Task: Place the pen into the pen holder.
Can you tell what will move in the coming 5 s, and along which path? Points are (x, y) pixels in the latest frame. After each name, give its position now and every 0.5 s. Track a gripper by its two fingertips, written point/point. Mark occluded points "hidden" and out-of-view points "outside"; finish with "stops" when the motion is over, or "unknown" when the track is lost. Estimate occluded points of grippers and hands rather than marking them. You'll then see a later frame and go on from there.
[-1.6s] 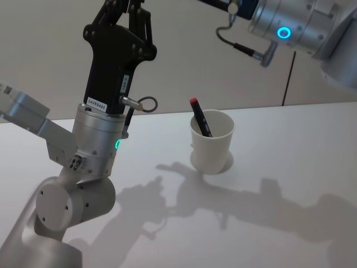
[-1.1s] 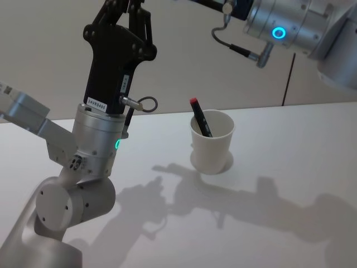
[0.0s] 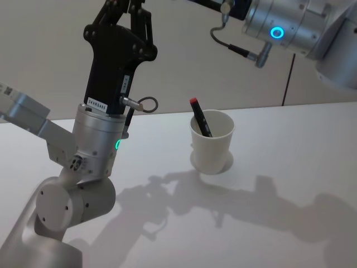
black pen with silver trim: hidden hidden hidden hidden hidden hidden hidden hidden (254, 27) (253, 21) (252, 15)

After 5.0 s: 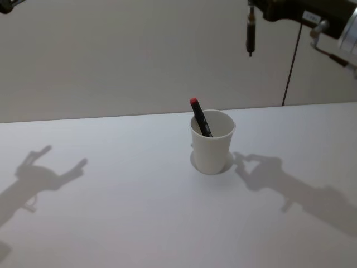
black pen with silver trim: (252, 15) (238, 31) (224, 48) (218, 79) (213, 111) (208, 128) stops
robot's right gripper: outside (224, 6)/(228, 2) (212, 31)/(216, 28) (201, 59)/(205, 56) (203, 78)/(207, 75) (199, 86)/(211, 77) (194, 92)/(217, 74) (207, 84)/(234, 63) (252, 61)/(289, 39) (304, 38)/(353, 16) (311, 36)/outside

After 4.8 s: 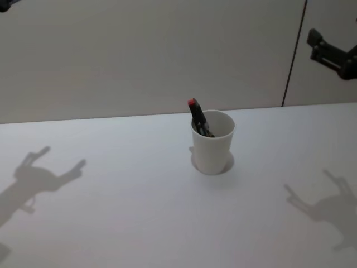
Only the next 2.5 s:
robot's left gripper: outside outside/(82, 7) (96, 41)/(134, 62) (141, 88)/(177, 106) (148, 94)/(184, 113) (148, 94)/(184, 112)
robot's right gripper: (312, 34)/outside (309, 47)/outside (301, 72)/(345, 56) (288, 100)/(329, 87) (275, 123)/(313, 111) (275, 124)/(313, 112)

